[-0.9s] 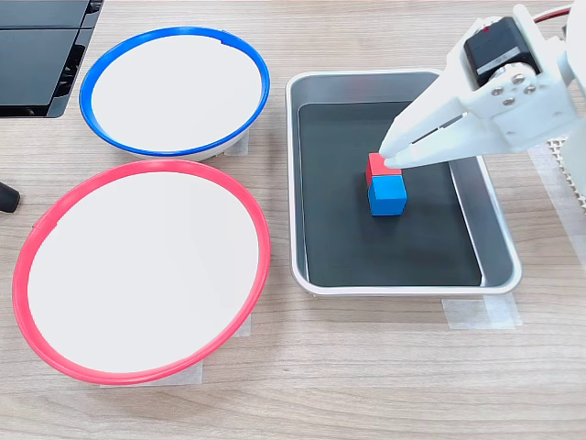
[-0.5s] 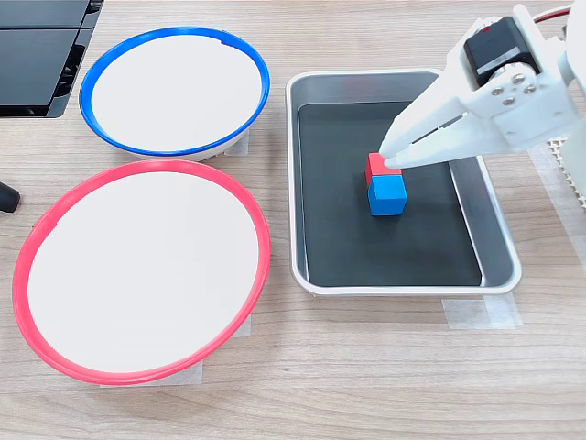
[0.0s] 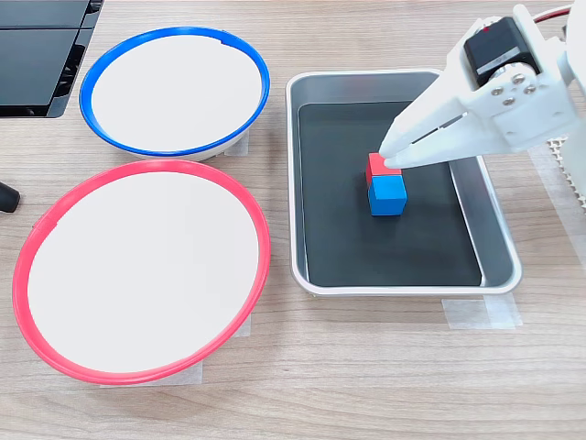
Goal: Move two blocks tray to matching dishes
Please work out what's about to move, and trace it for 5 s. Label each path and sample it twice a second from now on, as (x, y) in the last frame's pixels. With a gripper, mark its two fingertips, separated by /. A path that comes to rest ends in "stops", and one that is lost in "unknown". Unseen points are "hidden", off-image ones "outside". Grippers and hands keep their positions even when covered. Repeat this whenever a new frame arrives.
blue cube: (387, 195) (387, 195) (387, 195) (382, 198) (343, 142) (238, 103) (192, 107) (181, 113) stops
red cube: (384, 172) (384, 172) (384, 172) (379, 171) (377, 170) (377, 170) (377, 170) (377, 170) (377, 172) (305, 192) (194, 242)
gripper: (397, 146)/(396, 146) (398, 149)/(398, 149) (455, 155)/(441, 148) (397, 185)/(370, 185) (370, 160)/(354, 161) (238, 78)/(223, 74) (290, 89)/(280, 89) (393, 124)/(378, 144) (383, 161)/(375, 186) (371, 168)/(368, 178) (182, 265)/(168, 274)

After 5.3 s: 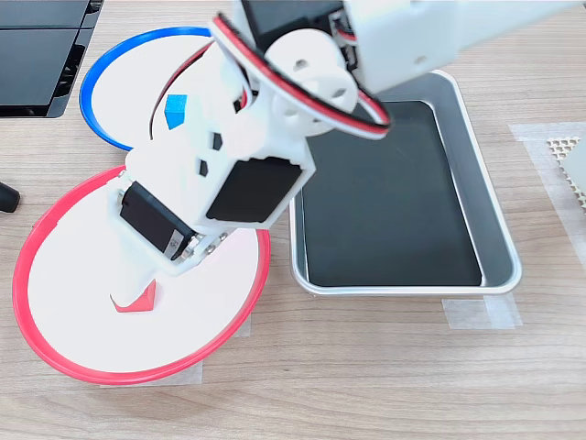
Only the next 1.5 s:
gripper: (157, 281)/(123, 303) (317, 92)/(317, 92) (395, 131)/(394, 131) (395, 132)/(395, 132)

